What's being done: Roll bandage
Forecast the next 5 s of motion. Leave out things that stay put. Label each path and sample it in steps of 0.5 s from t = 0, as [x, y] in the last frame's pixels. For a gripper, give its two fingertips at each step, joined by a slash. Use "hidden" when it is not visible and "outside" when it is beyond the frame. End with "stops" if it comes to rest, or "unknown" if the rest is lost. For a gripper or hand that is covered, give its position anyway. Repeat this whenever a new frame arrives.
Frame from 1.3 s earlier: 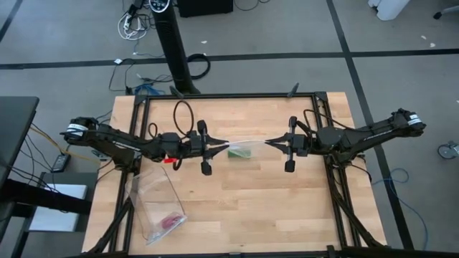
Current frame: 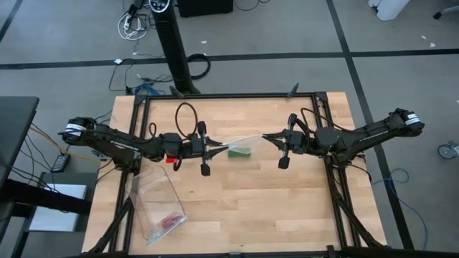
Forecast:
green bandage roll: [240, 152] [240, 152] [240, 152] [240, 152] [240, 152] [240, 152] [240, 152] [240, 152] [240, 152] [239, 150] [235, 140]
small clear zip bag: [244, 145] [242, 144] [240, 143] [238, 143] [238, 145] [236, 144] [227, 131] [224, 123] stops
robot's left gripper: [228, 145]/[229, 147] [228, 144]/[228, 144] [227, 147]/[227, 147] [225, 142]/[225, 142] [229, 145]/[229, 145] [227, 137]/[227, 137] [220, 127]/[220, 127] [213, 121]/[213, 121] stops
robot's right gripper: [262, 137]/[262, 137] [254, 141]/[254, 141] [241, 139]/[241, 139] [245, 136]/[245, 136] [238, 138]/[238, 138] [237, 140]/[237, 139] [241, 134]/[242, 128] [246, 145]/[248, 133] [244, 159]/[245, 148] [243, 157]/[245, 148] [242, 139]/[243, 137]

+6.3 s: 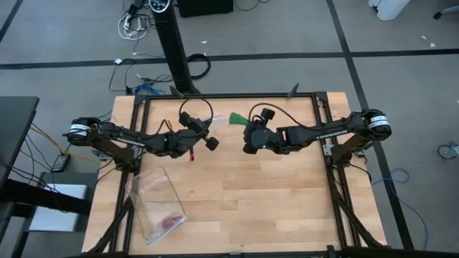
green bandage roll: [239, 120] [239, 117] [238, 120] [243, 126] [250, 151] [252, 153] stops
small clear zip bag: [224, 124] [223, 124] [224, 124] [225, 124] [235, 133] [238, 138] [232, 138] stops
robot's left gripper: [212, 120]/[213, 120] [213, 119]/[213, 119] [215, 119]/[215, 119] [215, 120]/[215, 120] [223, 127]/[223, 127] [229, 131]/[229, 131] [217, 131]/[217, 131] [217, 127]/[217, 127] [217, 127]/[217, 127] [217, 129]/[217, 133] [217, 130]/[217, 135]
robot's right gripper: [246, 123]/[247, 122] [247, 120]/[248, 119] [245, 124]/[246, 122] [246, 127]/[247, 126] [257, 153]/[257, 151] [258, 157]/[259, 153] [255, 152]/[258, 143] [250, 141]/[252, 133] [246, 138]/[246, 138] [251, 133]/[251, 133] [253, 132]/[253, 132]

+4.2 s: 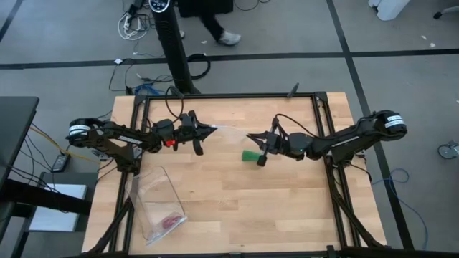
small clear zip bag: [230, 135] [234, 135] [234, 136] [237, 137] [243, 138] [247, 142] [248, 144] [247, 146] [246, 142] [244, 136] [241, 128]
robot's left gripper: [217, 127]/[217, 128] [217, 130]/[217, 135] [217, 133]/[217, 135] [222, 135]/[222, 135] [229, 132]/[229, 132] [241, 133]/[241, 133] [242, 132]/[242, 132] [246, 135]/[246, 135] [237, 133]/[237, 133] [231, 128]/[231, 128] [226, 119]/[226, 119]
robot's right gripper: [247, 135]/[247, 135] [253, 132]/[253, 132] [253, 132]/[253, 132] [251, 135]/[251, 135] [250, 133]/[250, 133] [249, 133]/[249, 133] [249, 132]/[249, 132] [243, 134]/[243, 134] [250, 131]/[250, 131] [252, 130]/[252, 129] [255, 129]/[257, 122]

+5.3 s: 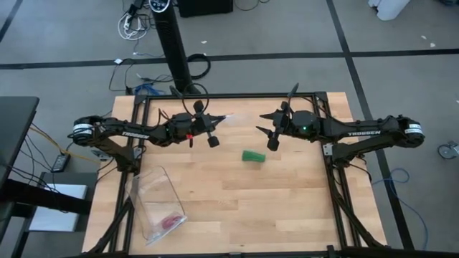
green bandage roll: [253, 156] [253, 156] [253, 156] [253, 156] [253, 156] [241, 138] [243, 127] [243, 125] [245, 130] stops
small clear zip bag: [240, 121] [231, 116] [227, 115] [225, 115] [226, 116] [235, 128] [240, 133] [240, 135] [237, 139] [239, 138] [241, 136]
robot's left gripper: [225, 117]/[225, 117] [222, 115]/[222, 115] [218, 116]/[218, 116] [218, 117]/[218, 117] [218, 118]/[218, 118] [225, 126]/[225, 126] [229, 127]/[229, 127] stops
robot's right gripper: [256, 127]/[259, 117] [258, 146]/[260, 135] [249, 160]/[252, 148] [246, 162]/[248, 150] [248, 162]/[248, 153] [238, 141]/[238, 140] [241, 124]/[242, 122] [240, 125]/[240, 123] [241, 130]/[241, 128] [240, 133]/[239, 131] [243, 129]/[243, 127]

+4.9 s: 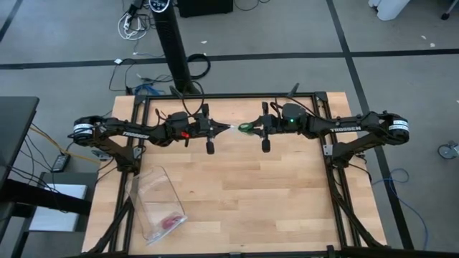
green bandage roll: [247, 130] [248, 129] [247, 133] [244, 136] [240, 137] [239, 136] [239, 134] [238, 132] [238, 132] [239, 133] [242, 133]
small clear zip bag: [241, 135] [241, 136] [240, 135] [238, 134] [234, 132] stops
robot's left gripper: [230, 127]/[230, 127] [231, 128]/[231, 128] [232, 130]/[232, 130] [218, 124]/[218, 124] stops
robot's right gripper: [243, 129]/[243, 127] [245, 128]/[245, 125] [242, 137]/[242, 127] [257, 130]/[259, 120] [248, 132]/[249, 127] [253, 132]/[254, 125] [253, 136]/[254, 128] [251, 128]/[252, 125] [251, 128]/[254, 122] [252, 128]/[253, 123] [249, 126]/[249, 125]

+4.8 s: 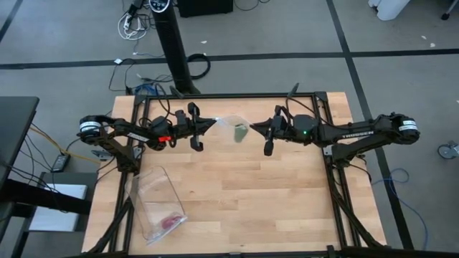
green bandage roll: [241, 133] [244, 135] [234, 142] [238, 141] [240, 144] [242, 146] stops
small clear zip bag: [234, 129] [235, 131] [235, 133] [238, 134] [242, 138] [246, 142] stops
robot's left gripper: [216, 120]/[216, 120] [218, 120]/[218, 120] [221, 124]/[221, 124] [223, 127]/[223, 127] [227, 131]/[227, 131] [237, 135]/[237, 135] stops
robot's right gripper: [250, 126]/[250, 126] [248, 125]/[248, 125] [247, 128]/[247, 128] [257, 124]/[257, 121] [245, 130]/[246, 124] [238, 138]/[239, 131] [241, 137]/[241, 132] [240, 139]/[240, 135] [242, 138]/[242, 136] [249, 139]/[249, 138] [256, 139]/[256, 138]

